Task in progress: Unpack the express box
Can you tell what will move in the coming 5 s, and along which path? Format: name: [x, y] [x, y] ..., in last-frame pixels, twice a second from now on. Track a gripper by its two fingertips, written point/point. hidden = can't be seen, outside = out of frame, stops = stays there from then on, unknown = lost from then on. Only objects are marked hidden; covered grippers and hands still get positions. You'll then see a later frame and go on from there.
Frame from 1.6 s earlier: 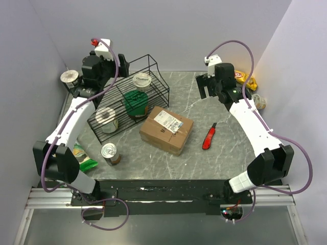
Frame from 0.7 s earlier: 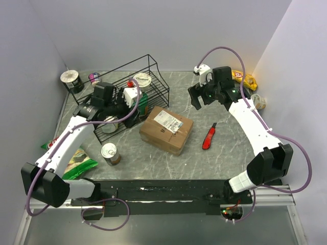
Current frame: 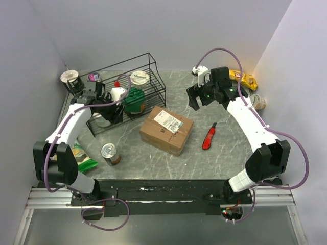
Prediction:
red utility knife: [209, 137] [209, 137] [209, 137] [209, 137] [209, 138] [209, 138] [209, 138] [212, 137] [216, 136] [194, 64] [168, 92]
black wire rack: [120, 94] [117, 89] [113, 85] stops
white Chobani yogurt cup: [139, 80] [137, 77] [134, 75] stops
green-lidded jar: [134, 101] [130, 98] [127, 95] stops
pale can with white lid: [103, 115] [99, 108] [95, 101] stops
robot's left gripper: [115, 114]/[122, 120] [115, 104]/[126, 113] [121, 104]/[134, 113] [120, 103]/[133, 111] [121, 99]/[134, 107] [121, 99]/[133, 107] [121, 98]/[134, 106] [122, 97]/[134, 106] [125, 98]/[138, 107] [142, 87]/[149, 106] [149, 77]/[154, 96]
robot's right gripper: [190, 104]/[203, 96] [200, 126]/[214, 118] [199, 141]/[215, 137] [198, 142]/[212, 140] [203, 142]/[215, 140] [204, 144]/[216, 140] [204, 144]/[216, 138] [208, 146]/[217, 141] [214, 145]/[219, 141] [192, 78]/[196, 72] [172, 105]/[174, 100]

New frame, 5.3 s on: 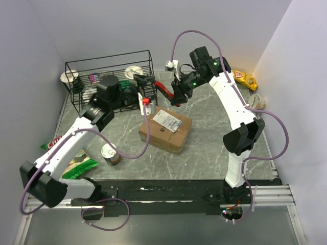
red utility knife: [167, 93] [165, 95] [165, 97] [163, 78] [164, 73] [166, 72] stops
robot's left gripper: [154, 77]/[155, 95] [160, 85]/[159, 96] [158, 93]/[158, 95] [156, 79]/[156, 81] [160, 84]/[160, 86] [162, 81]/[162, 83] [162, 79]/[162, 81] [161, 80]/[161, 83] stops
robot's right gripper: [171, 104]/[172, 98] [170, 106]/[171, 99] [172, 104]/[173, 98] [183, 89]/[189, 74] [169, 79]/[173, 67] [163, 76]/[164, 67] [161, 73]/[161, 70] [162, 74]/[162, 72] [163, 79]/[164, 71] [163, 80]/[164, 72] [160, 80]/[161, 74]

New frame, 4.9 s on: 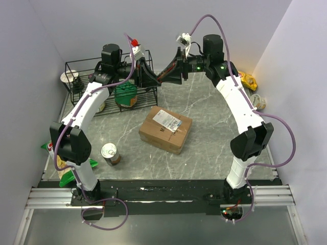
brown cardboard box: [166, 130] [166, 130] [166, 130] [166, 130] [166, 130] [166, 130] [166, 130] [167, 130] [169, 130] [169, 131] [158, 124]
red utility knife: [167, 72] [167, 72] [182, 84] [204, 98] [210, 103] [209, 103] [208, 103] [208, 108] [207, 116] stops
robot's left gripper: [161, 82]/[161, 84] [162, 83]/[162, 84] [148, 88]/[152, 98] [135, 106]/[145, 116] [140, 114]/[149, 117] [146, 116]/[148, 117] [137, 122]/[139, 122] [143, 118]/[149, 121] [150, 122]/[150, 122] [149, 122]/[149, 122] [144, 120]/[144, 120]
robot's right gripper: [160, 80]/[161, 73] [160, 79]/[160, 76] [177, 80]/[179, 78] [203, 98]/[207, 98] [207, 103]/[211, 103] [205, 104]/[209, 103] [204, 101]/[208, 101] [205, 104]/[209, 104] [204, 115]/[207, 115] [206, 117]/[209, 117] [206, 118]/[210, 118]

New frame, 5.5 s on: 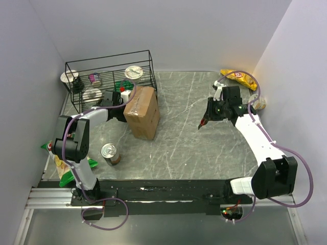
brown cardboard box: [142, 113] [144, 113] [149, 114] [159, 115] [158, 116] [156, 116] [157, 116] [162, 119] stops
red utility knife: [207, 118] [200, 111] [178, 102] [172, 97] [175, 90] [186, 79] [188, 75] [187, 70] [186, 86] [194, 116] [189, 115]
robot's left gripper: [134, 120]/[134, 121] [129, 123]/[135, 124] [132, 133]/[137, 135] [145, 141]/[149, 145] [126, 116]/[133, 124] [133, 91]/[141, 95] [138, 98]/[144, 100] [143, 106]/[150, 108] [137, 106]/[144, 109] [135, 99]/[142, 102] [133, 96]/[141, 98]
robot's right gripper: [204, 117]/[208, 117] [199, 112]/[202, 111] [175, 101]/[178, 100] [170, 95]/[174, 94] [170, 93]/[174, 91] [187, 77]/[190, 75] [185, 74]/[188, 72] [184, 68]/[187, 67] [184, 86]/[187, 84] [191, 116]/[194, 114] [181, 120]/[183, 117]

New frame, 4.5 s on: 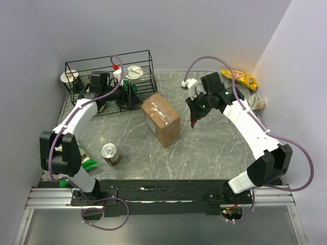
brown cardboard box: [161, 119] [162, 117] [161, 114] [160, 112] stops
red utility knife: [194, 116] [189, 115] [184, 113] [183, 110] [196, 94] [192, 75] [176, 67] [167, 74] [159, 80] [155, 84] [154, 84]
robot's left gripper: [135, 99]/[142, 102] [133, 96]/[141, 98] [138, 104]/[144, 107] [139, 108]/[145, 109] [133, 104]/[139, 103] [133, 95]/[139, 96] [136, 103]/[141, 103] [140, 103]/[143, 103] [142, 104]/[145, 103] stops
robot's right gripper: [191, 117]/[194, 114] [181, 120]/[183, 117] [181, 112]/[184, 110] [179, 110]/[182, 108] [198, 99]/[201, 97] [186, 72]/[188, 69] [173, 67]/[175, 64] [168, 72]/[170, 68] [154, 82]/[155, 78] [152, 86]/[153, 82] [151, 85]/[152, 81]

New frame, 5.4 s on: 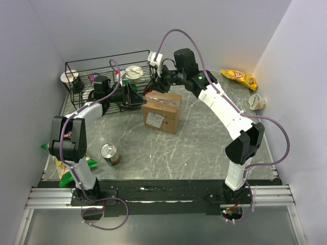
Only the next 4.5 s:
robot's right gripper: [148, 88]/[149, 84] [148, 87]/[149, 84] [149, 88]/[150, 84] [150, 88]/[151, 85] [155, 87]/[156, 84] [153, 86]/[154, 82] [150, 84]/[151, 80] [150, 86]/[151, 82] stops

